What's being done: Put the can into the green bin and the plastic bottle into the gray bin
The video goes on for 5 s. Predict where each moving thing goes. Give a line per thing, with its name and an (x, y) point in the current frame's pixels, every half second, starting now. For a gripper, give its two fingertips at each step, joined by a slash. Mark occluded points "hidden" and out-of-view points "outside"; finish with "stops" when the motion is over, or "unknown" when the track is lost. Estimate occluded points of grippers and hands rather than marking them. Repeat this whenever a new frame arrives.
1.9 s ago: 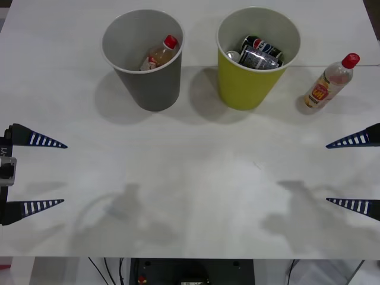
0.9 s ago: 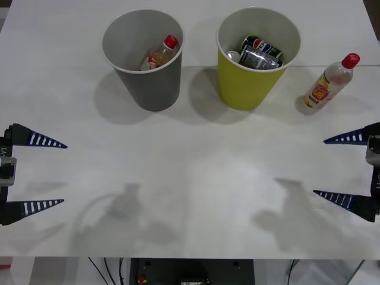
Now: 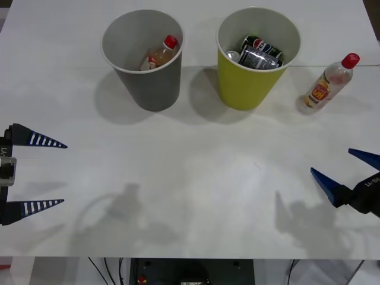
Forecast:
plastic bottle with red cap: (330, 84) (330, 84) (330, 84) (330, 84) (330, 84) (330, 84) (330, 84) (330, 83) (331, 82) (332, 82) (335, 93)
robot's right gripper: (315, 169)/(350, 152) (320, 151)/(357, 152) (325, 135)/(362, 137) (327, 119)/(364, 122) (322, 106)/(359, 110) (314, 97)/(350, 100) (314, 88)/(350, 91) (314, 79)/(349, 82) (319, 77)/(339, 79) (325, 78)/(334, 79) (324, 94)/(333, 92)

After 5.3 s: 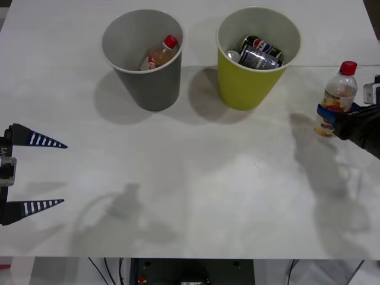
plastic bottle with red cap: (337, 102) (346, 117) (351, 107) (327, 75) (279, 43) (233, 20) (197, 30) (161, 40) (133, 48) (129, 50) (129, 50)
robot's right gripper: (323, 106)/(331, 104) (333, 124)/(340, 121) (332, 118)/(340, 115) (315, 85)/(321, 80) (279, 59)/(285, 52) (216, 18)/(223, 12) outside (127, 7)/(135, 0) (110, 16)/outside (163, 4)/outside (244, 49)/(257, 13)

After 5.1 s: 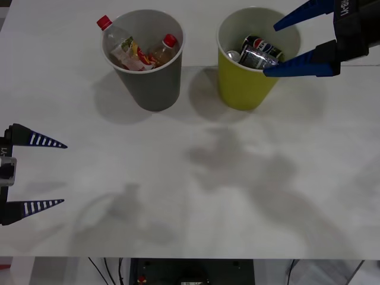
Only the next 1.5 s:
robot's right gripper: (264, 64)/(274, 24) (310, 124)/(312, 76) (329, 171)/(330, 120) (336, 199)/(337, 148)

